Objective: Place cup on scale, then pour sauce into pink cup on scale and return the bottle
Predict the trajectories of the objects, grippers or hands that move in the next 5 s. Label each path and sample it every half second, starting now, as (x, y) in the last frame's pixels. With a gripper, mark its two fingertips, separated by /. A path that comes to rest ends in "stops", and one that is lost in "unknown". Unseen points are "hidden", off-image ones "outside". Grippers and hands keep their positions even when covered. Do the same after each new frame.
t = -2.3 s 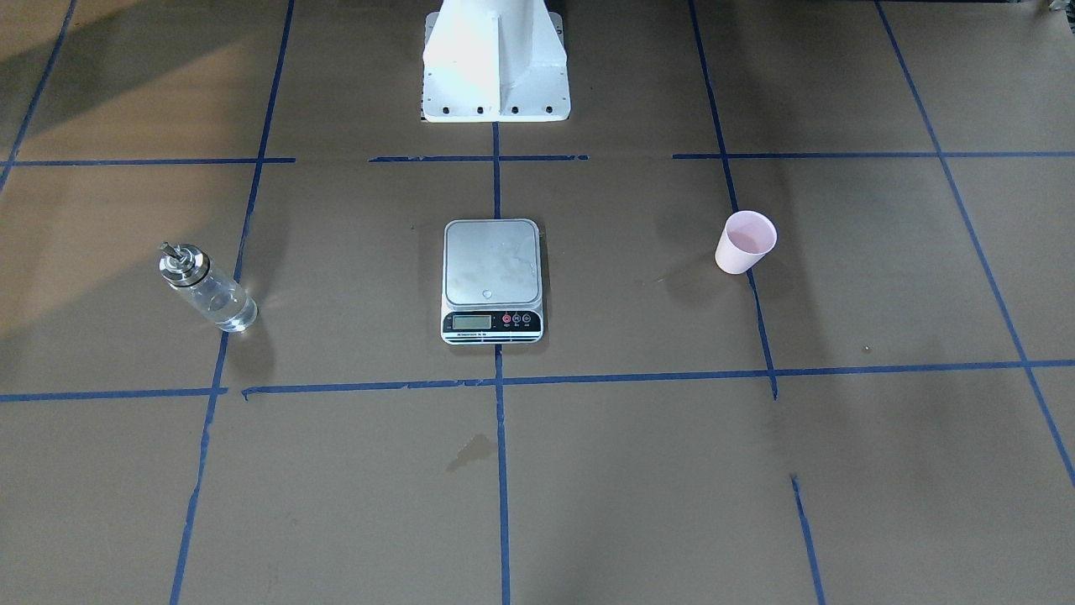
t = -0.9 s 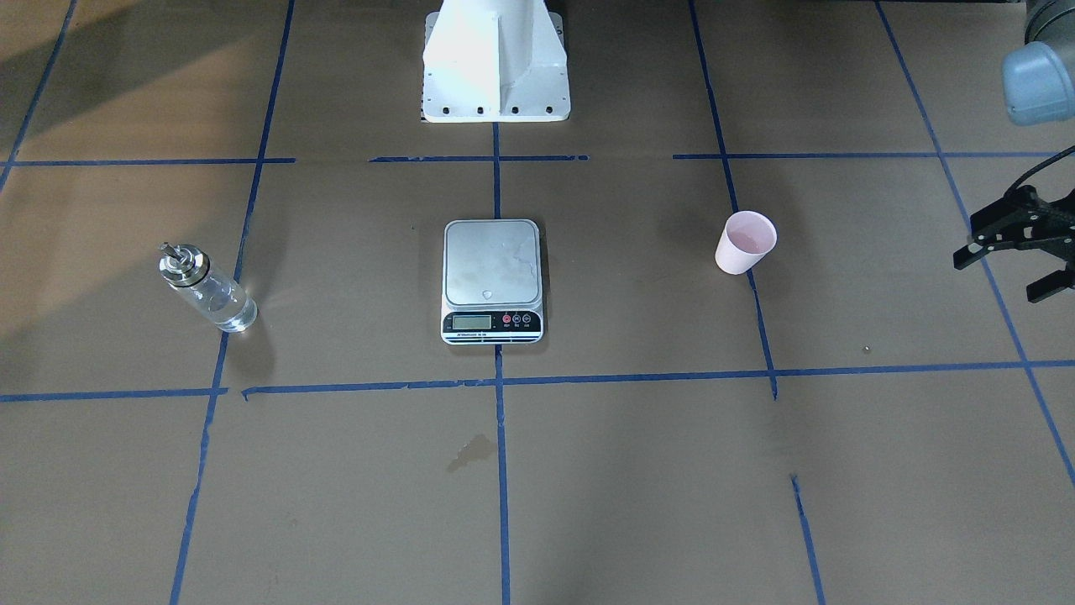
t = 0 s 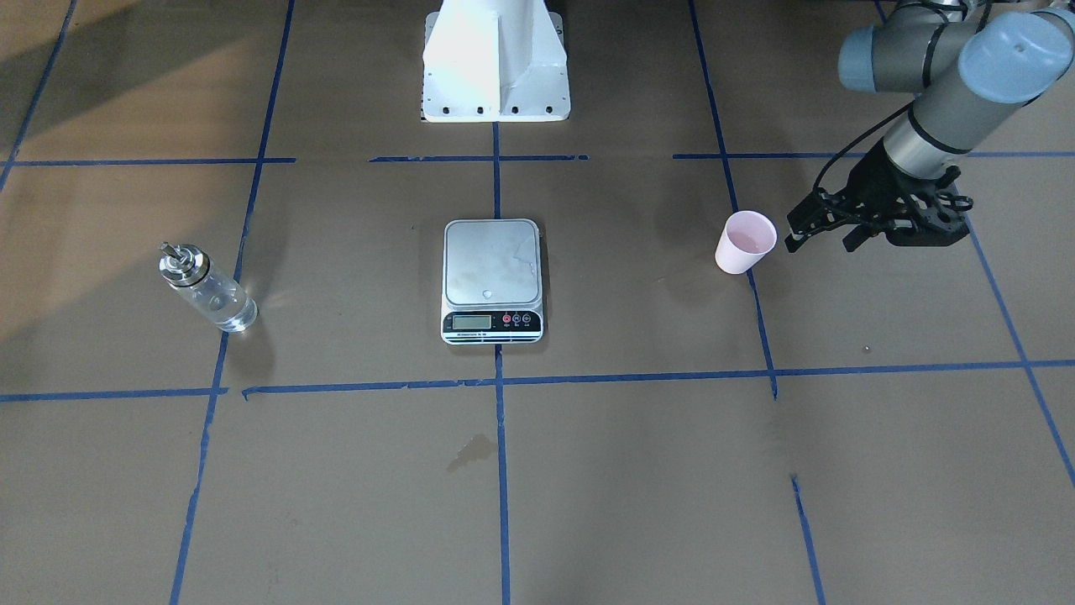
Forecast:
pink cup: (744, 242) (744, 242) (744, 242) (729, 240) (708, 237) (627, 233) (540, 234) (497, 238) (487, 237) stops
robot's left gripper: (841, 245)/(787, 245) (801, 232)/(751, 234) (789, 232)/(745, 235) (764, 232)/(759, 232) (761, 222)/(759, 222) (654, 219)/(652, 219) (538, 219)/(536, 220) (514, 222)/(513, 222) (510, 218)/(502, 221) (528, 197)/(477, 211) (582, 195)/(520, 207)

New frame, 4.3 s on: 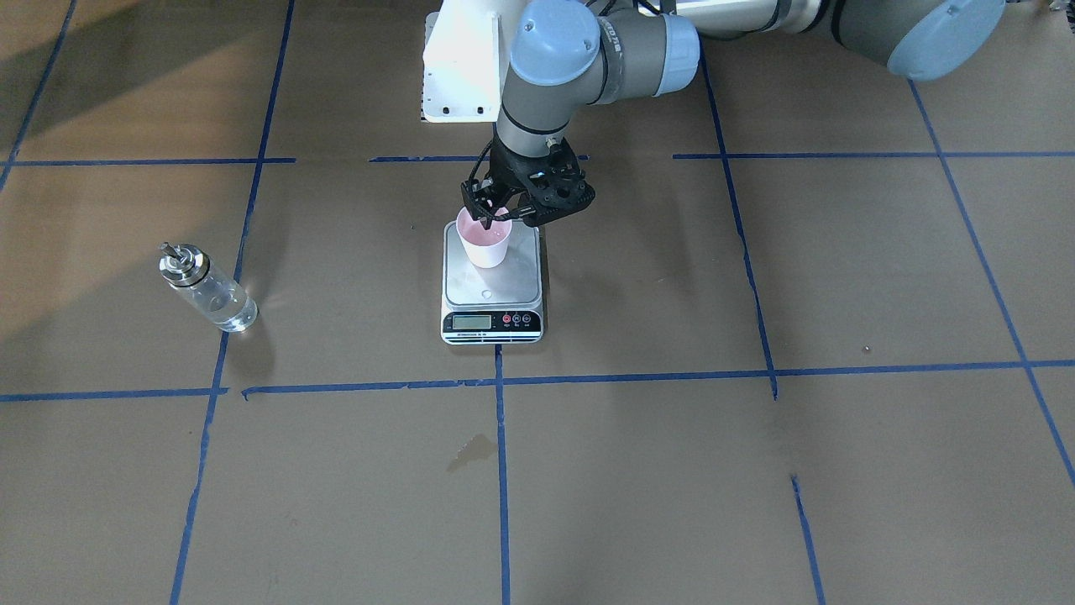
clear glass bottle with metal spout: (210, 289) (210, 289) (210, 289) (210, 289) (210, 289) (210, 289) (210, 289) (210, 289) (210, 289) (210, 289) (240, 283)
robot's left gripper: (518, 209)/(487, 219) (548, 192)/(488, 206) (642, 209)/(577, 219) (794, 241)/(723, 245) (918, 262)/(841, 259) (929, 265)/(851, 262) (925, 266)/(849, 263) (923, 266)/(847, 264) (921, 266)/(844, 263) (914, 263)/(838, 260) (911, 262)/(836, 258)
robot's right gripper: outside outside (13, 175)/outside (161, 181)/(92, 176) (214, 203)/(149, 196) (238, 247)/(173, 240) (239, 275)/(174, 267) (248, 288)/(185, 279) (245, 299)/(179, 290) (242, 309)/(177, 301) (236, 320)/(186, 316)

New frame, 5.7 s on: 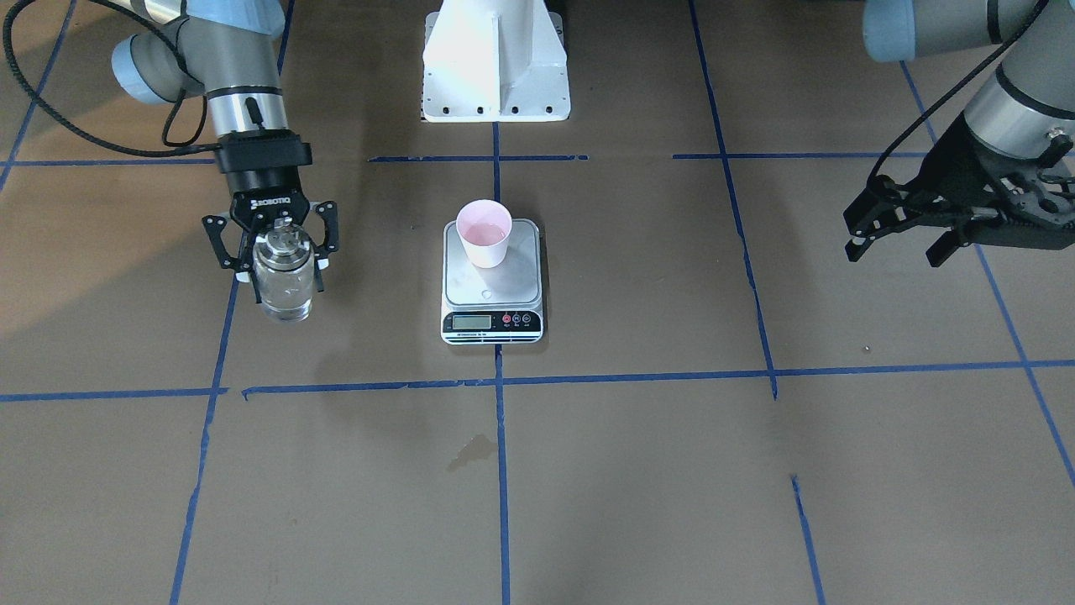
clear glass bottle with metal spout: (286, 274) (329, 252) (359, 234) (359, 225) (361, 224) (364, 229) (366, 233) (372, 235) (379, 229) (383, 210) (326, 235)
robot's left gripper: (923, 260)/(849, 254) (1042, 286)/(959, 274) outside/(1046, 287) outside/(1053, 298) outside/(1054, 300) outside/(1054, 300) outside/(1060, 299) outside/(1062, 300) outside/(1065, 299) outside/(1071, 298) outside
robot's right gripper: (318, 289)/(264, 300) (389, 259)/(346, 267) (373, 256)/(345, 246) (360, 249)/(353, 230) (353, 244)/(362, 223) (354, 238)/(371, 218) (362, 248)/(367, 227) (377, 261)/(366, 243) (394, 255)/(368, 242) (406, 229)/(363, 226) (373, 233)/(322, 238)

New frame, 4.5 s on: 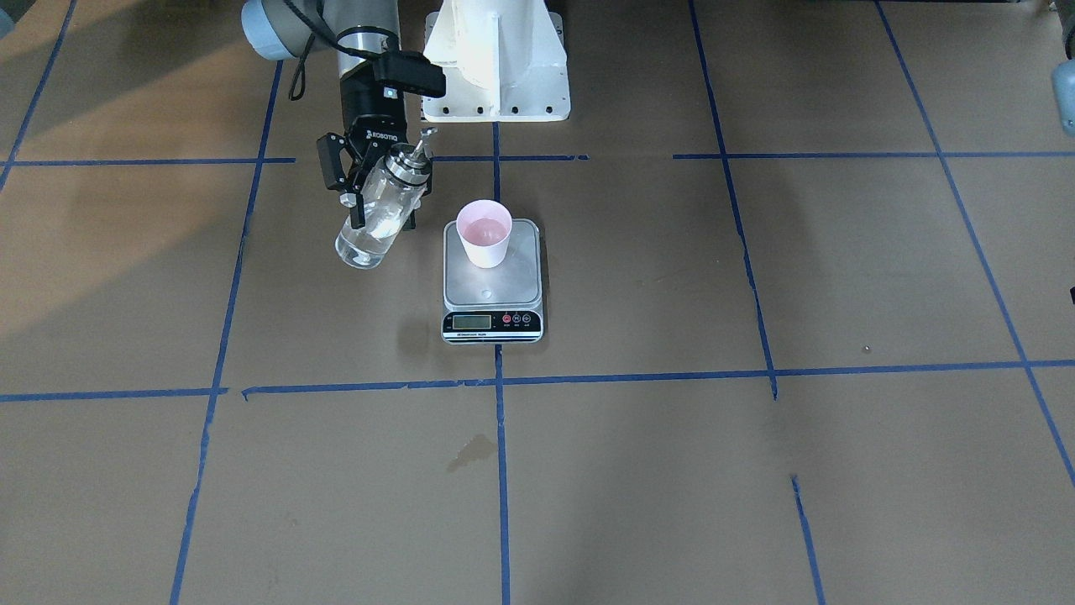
clear glass bottle with metal spout: (383, 208) (321, 237) (258, 266) (214, 286) (195, 294) stops
robot's right gripper: (406, 228)/(362, 226) (367, 235)/(316, 241) (280, 277)/(229, 282) (244, 313)/(196, 312) (225, 317)/(177, 316) (219, 318)/(172, 316) (220, 320)/(173, 317) (222, 320)/(174, 317) (239, 304)/(176, 302) (244, 255)/(182, 252) (227, 195)/(161, 186)

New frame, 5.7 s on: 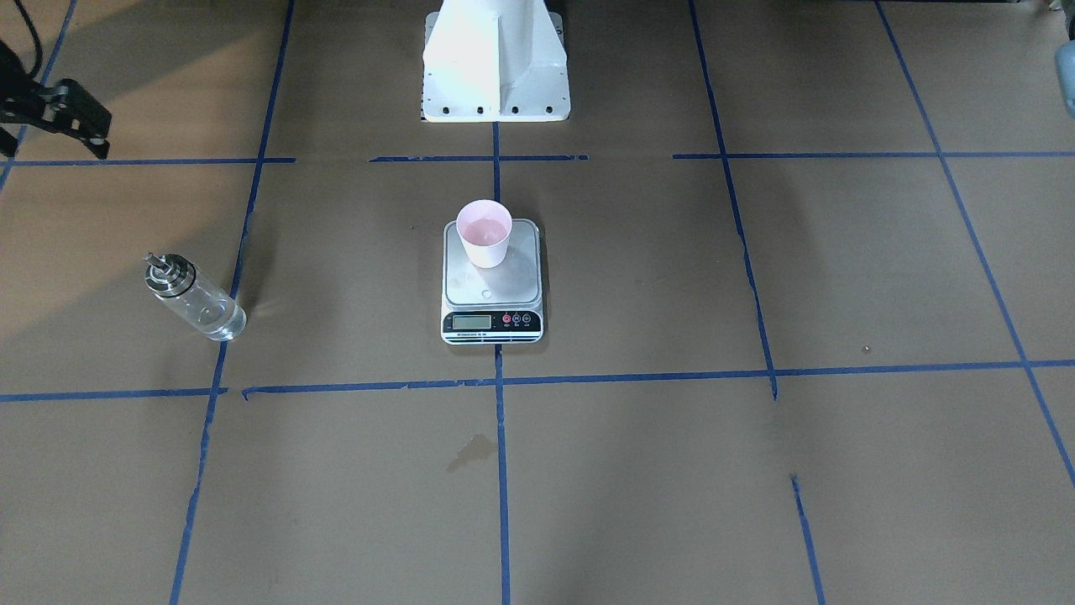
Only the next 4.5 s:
robot's right gripper: (102, 150)/(17, 150) outside outside outside outside outside outside stops

